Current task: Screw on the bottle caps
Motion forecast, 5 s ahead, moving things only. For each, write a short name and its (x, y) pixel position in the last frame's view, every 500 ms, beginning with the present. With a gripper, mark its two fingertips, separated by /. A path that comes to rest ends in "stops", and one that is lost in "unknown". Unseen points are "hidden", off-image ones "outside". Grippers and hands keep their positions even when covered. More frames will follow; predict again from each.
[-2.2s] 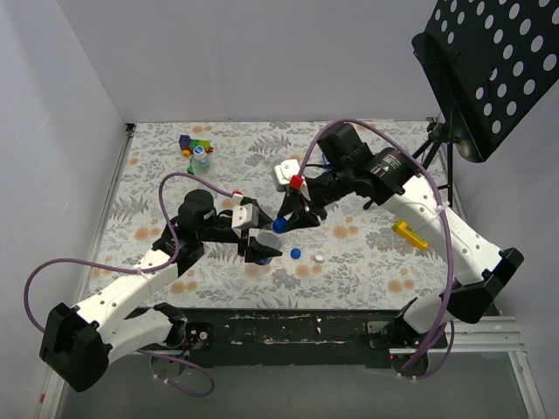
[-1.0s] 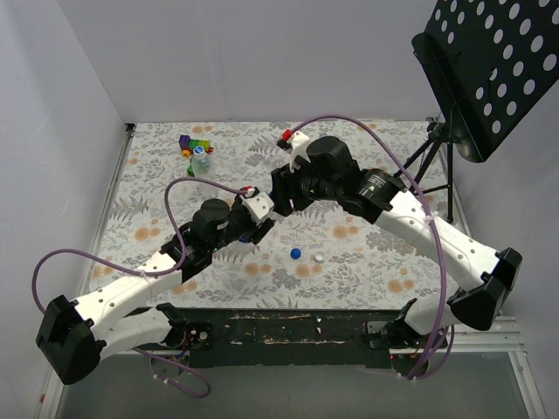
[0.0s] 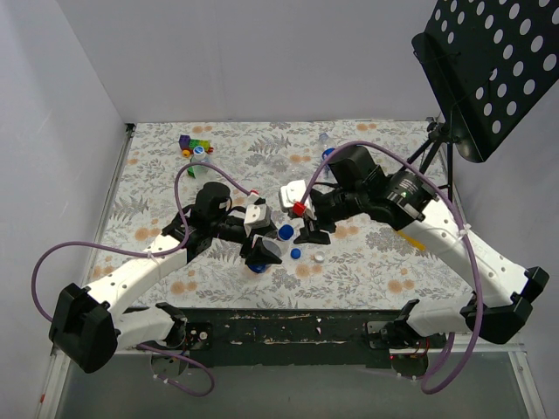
blue-labelled Pepsi bottle: (269, 251) (269, 251) (268, 250) (266, 243) (269, 244) (271, 245) (273, 245) (274, 247) (274, 247) (260, 235) (254, 221)
blue bottle cap: (286, 232) (286, 233) (284, 231) (280, 224) (283, 226) (286, 227) (289, 229) (290, 231) (289, 230) (276, 215) (271, 198)
robot's left gripper: (284, 240)/(282, 260) (284, 241)/(282, 261) (284, 240)/(281, 261) (274, 224)/(280, 244) (270, 212)/(281, 231) (286, 228)/(290, 250) (288, 231)/(291, 253) (289, 233)/(292, 255) (288, 232)/(292, 255) (261, 208)/(274, 225) (261, 201)/(274, 219)
robot's right gripper: (293, 241)/(288, 216) (288, 239)/(283, 220) (286, 236)/(284, 229) (282, 222)/(283, 219) (276, 223)/(289, 206) (297, 239)/(296, 214) (295, 240)/(291, 218) (293, 239)/(289, 222) (290, 235)/(288, 225) (273, 210)/(279, 206) (281, 207)/(293, 190)

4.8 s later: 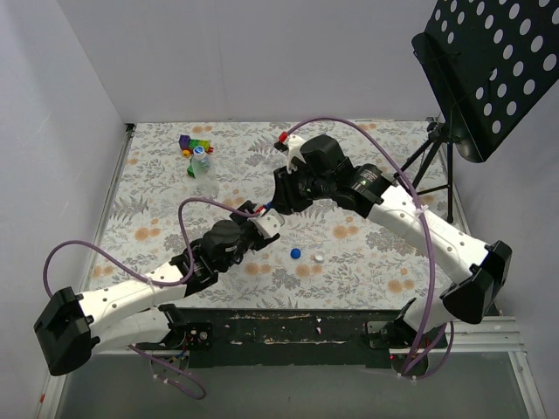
blue-labelled Pepsi bottle: (252, 228) (263, 234) (274, 253) (274, 253) (273, 254) (273, 255) (273, 255) (270, 243) (268, 235) hidden (258, 225)
blue bottle cap: (269, 206) (277, 212) (286, 231) (285, 233) (285, 233) (285, 234) (284, 234) hidden hidden hidden (274, 203)
robot's left gripper: (255, 205)/(269, 221) (280, 216)/(286, 237) (290, 240)/(287, 262) (290, 241)/(287, 262) (289, 242)/(286, 263) (289, 242)/(286, 263) (289, 241)/(286, 262) (285, 232)/(286, 253) (269, 209)/(281, 228) (254, 194)/(271, 208) (265, 204)/(277, 222)
robot's right gripper: (271, 208)/(278, 204) (293, 221)/(297, 195) (291, 234)/(286, 214) (287, 236)/(282, 222) (285, 237)/(281, 227) (286, 240)/(281, 227) (284, 241)/(279, 229) (279, 231)/(278, 222) (273, 208)/(279, 202) (270, 195)/(278, 191) (290, 191)/(302, 173)

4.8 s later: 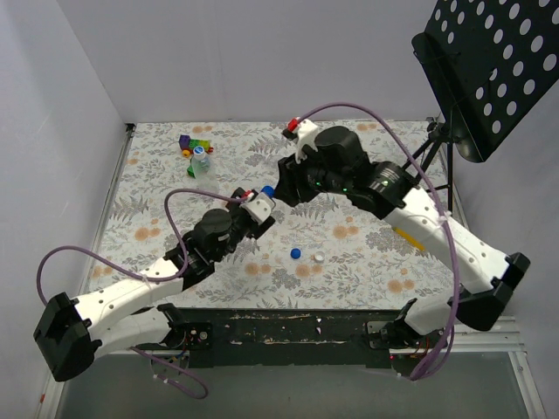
blue-labelled Pepsi bottle: (250, 216) (269, 240) (275, 249) (275, 250) (275, 251) (275, 252) (275, 251) (268, 237) (236, 203) (213, 197) (190, 193)
blue bottle cap: (267, 191) (284, 221) (288, 232) (288, 233) (287, 234) (287, 234) (286, 232) hidden (238, 180) (211, 175) (182, 170)
robot's left gripper: (254, 194)/(270, 210) (285, 228)/(289, 250) (289, 236)/(290, 258) (289, 237)/(290, 259) (289, 239)/(290, 260) (289, 239)/(290, 260) (288, 236)/(290, 258) (276, 216)/(286, 236) (237, 187)/(256, 198) (170, 171)/(190, 169) (161, 177)/(180, 173)
robot's right gripper: (274, 192)/(287, 183) (294, 223)/(295, 198) (293, 239)/(288, 220) (290, 240)/(285, 223) (289, 237)/(286, 228) (286, 244)/(282, 230) (285, 240)/(282, 229) (275, 220)/(278, 211) (296, 198)/(313, 182) (319, 215)/(341, 198) (332, 216)/(356, 198)

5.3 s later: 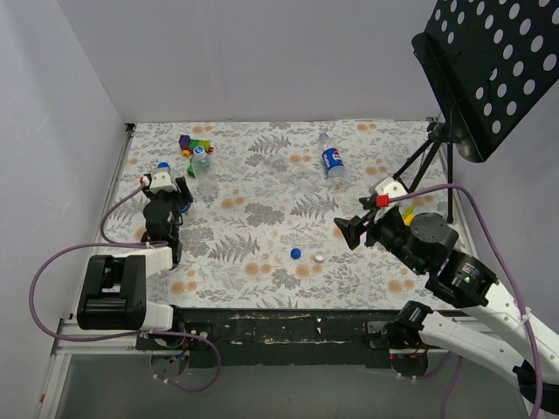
clear unlabelled bottle: (291, 172) (291, 172) (291, 172) (291, 172) (291, 172) (291, 172) (290, 167) (292, 171) (283, 183) (277, 193) (274, 204)
robot's left gripper: (162, 180)/(181, 177) (159, 183)/(186, 179) (154, 187)/(186, 181) (152, 194)/(183, 185) (149, 202)/(178, 185) (171, 209)/(201, 203) (182, 208)/(212, 208) (188, 208)/(217, 210) (221, 198)/(240, 201) (254, 197)/(268, 205) (265, 199)/(282, 202)
robot's right gripper: (335, 218)/(358, 199) (337, 219)/(361, 200) (335, 224)/(358, 204) (329, 233)/(351, 212) (306, 235)/(329, 217) (298, 184)/(320, 171) (298, 189)/(315, 174) (301, 195)/(314, 185) (287, 208)/(301, 198) (273, 232)/(284, 221) (271, 239)/(282, 228)

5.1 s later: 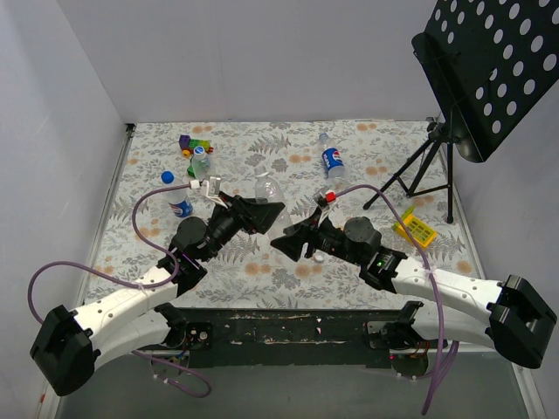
clear unlabelled bottle: (273, 205) (265, 207) (250, 211) (243, 215) (239, 216) (239, 216) (239, 216) (239, 216) stops
white bottle cap: (319, 258) (319, 258) (319, 258) hidden hidden hidden (304, 247) hidden hidden hidden hidden
robot's left gripper: (266, 199)/(282, 202) (267, 198)/(279, 200) (242, 199)/(259, 203) (233, 204)/(251, 211) stops
robot's right gripper: (272, 240)/(283, 229) (273, 244)/(287, 232) (304, 243)/(319, 237) (324, 258)/(324, 258) (323, 254)/(323, 254) (328, 259)/(328, 259) (318, 251)/(318, 251) (301, 242)/(314, 240) (301, 246)/(308, 245) (321, 230)/(324, 228) (328, 231)/(332, 228)

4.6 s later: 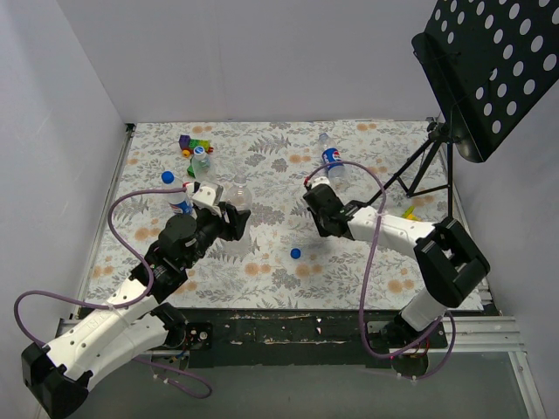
clear unlabelled bottle: (238, 215) (235, 214) (232, 214) (230, 213) (230, 219) (230, 228) (234, 229) (239, 232) (247, 236) (254, 238) (259, 239)
white bottle cap: hidden hidden hidden (325, 232) (325, 232) (325, 232) (325, 232) hidden hidden (291, 221) (286, 227)
robot's left gripper: (230, 203)/(248, 209) (230, 203)/(247, 209) (228, 202)/(246, 208) (222, 202)/(241, 210) (228, 208)/(244, 222) (231, 213)/(246, 230) (235, 216)/(248, 233) (238, 218)/(251, 235) (250, 226)/(260, 245) (256, 227)/(264, 247) (259, 229)/(266, 250)
robot's right gripper: (325, 227)/(329, 225) (325, 235)/(332, 230) (313, 245)/(328, 233) (314, 227)/(336, 217) (318, 230)/(334, 222) (320, 235)/(331, 229) (321, 235)/(330, 230) (322, 233)/(329, 230) (301, 209)/(306, 202) (287, 229)/(289, 218) (285, 233)/(286, 222)

